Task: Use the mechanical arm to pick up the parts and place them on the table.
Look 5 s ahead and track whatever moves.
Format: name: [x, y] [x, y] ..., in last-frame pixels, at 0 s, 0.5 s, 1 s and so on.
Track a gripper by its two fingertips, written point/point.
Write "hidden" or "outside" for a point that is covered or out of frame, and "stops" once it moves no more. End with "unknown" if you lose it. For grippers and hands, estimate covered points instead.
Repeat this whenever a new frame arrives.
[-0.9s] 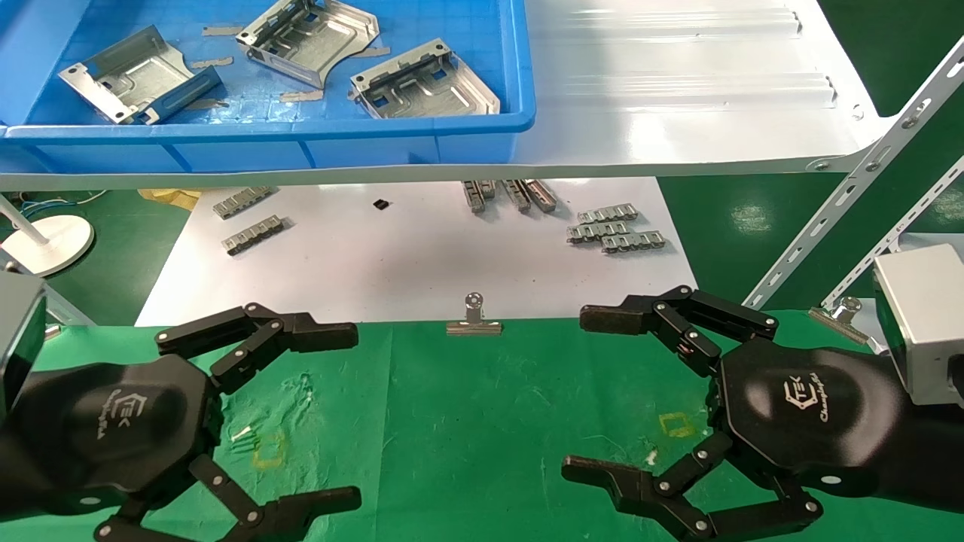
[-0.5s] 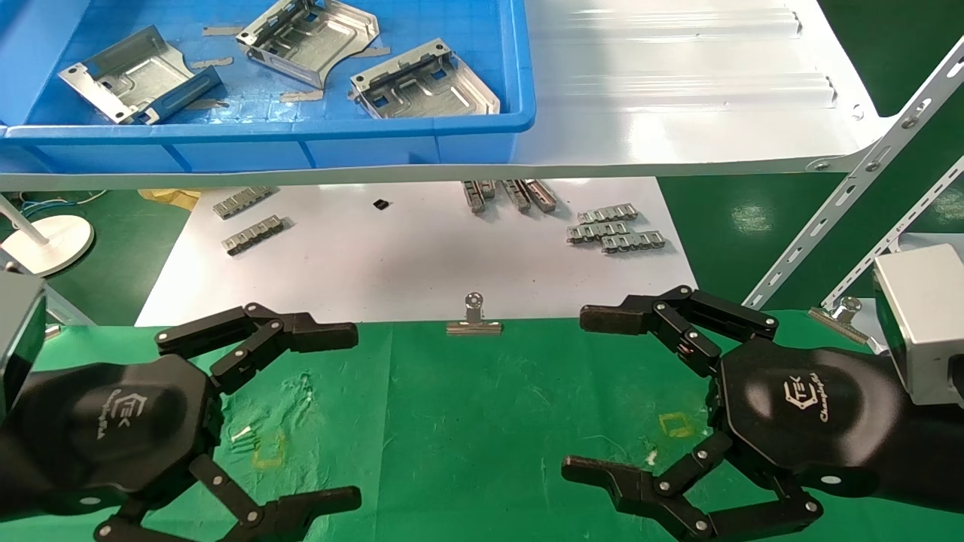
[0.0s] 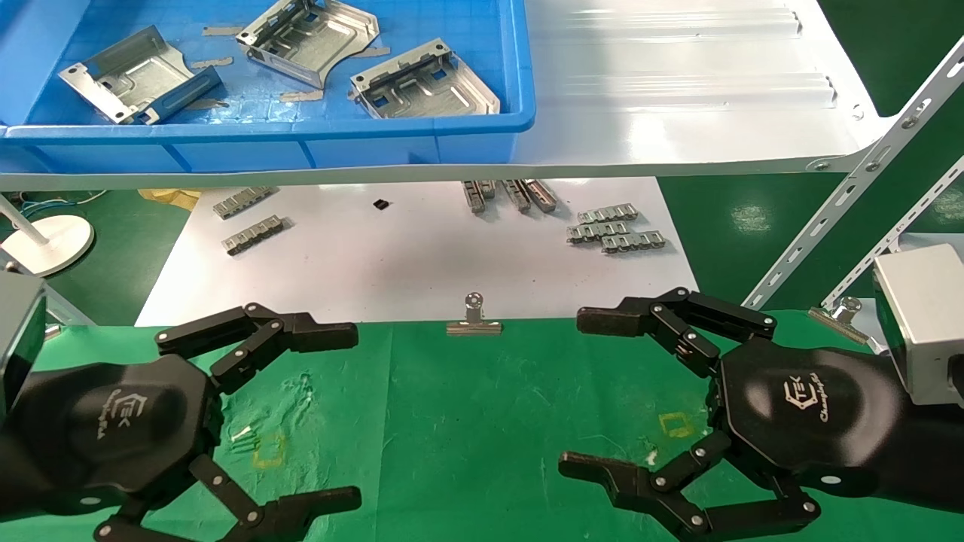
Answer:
stamped sheet metal bracket: [307, 39] [307, 39] [307, 39] [307, 39] [307, 39] [307, 39] [307, 39] [307, 39] [333, 9] [335, 120] [288, 268]
robot's left gripper: [361, 468]/[356, 337] [361, 468]/[356, 337] [359, 450]/[352, 321] [340, 180]/[306, 92] [317, 1]/outside [315, 9]/outside [312, 25]/outside [295, 12]/outside outside [344, 57]/[340, 45] [280, 192]/[278, 179]
robot's right gripper: [624, 445]/[625, 332] [613, 428]/[615, 342] [602, 401]/[604, 362] [600, 385]/[601, 376] [600, 383]/[601, 378] [600, 383]/[601, 377] [600, 388]/[601, 373] [605, 411]/[608, 354] [618, 437]/[620, 337] [625, 447]/[627, 331] [625, 447]/[627, 331]

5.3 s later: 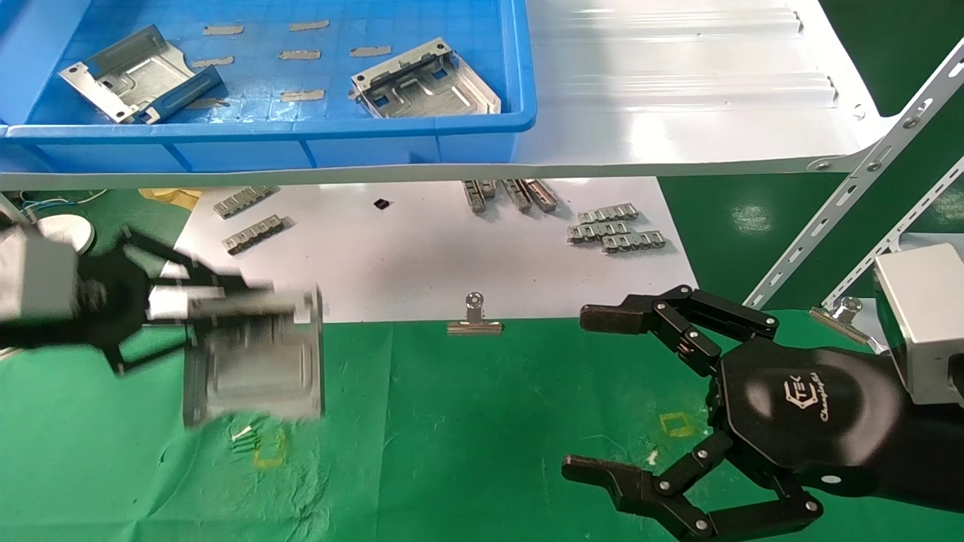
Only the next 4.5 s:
stamped sheet metal bracket: [253, 357] [255, 446] [252, 443] [253, 432] stops
robot's left gripper: [277, 301]/[277, 289] [273, 396]/[275, 385] [268, 396]/[269, 384] [283, 385]/[281, 354] [291, 390]/[283, 332] [312, 397]/[300, 320] [336, 401]/[324, 314] [351, 417]/[341, 316] [360, 456]/[354, 332] [362, 476]/[357, 341]

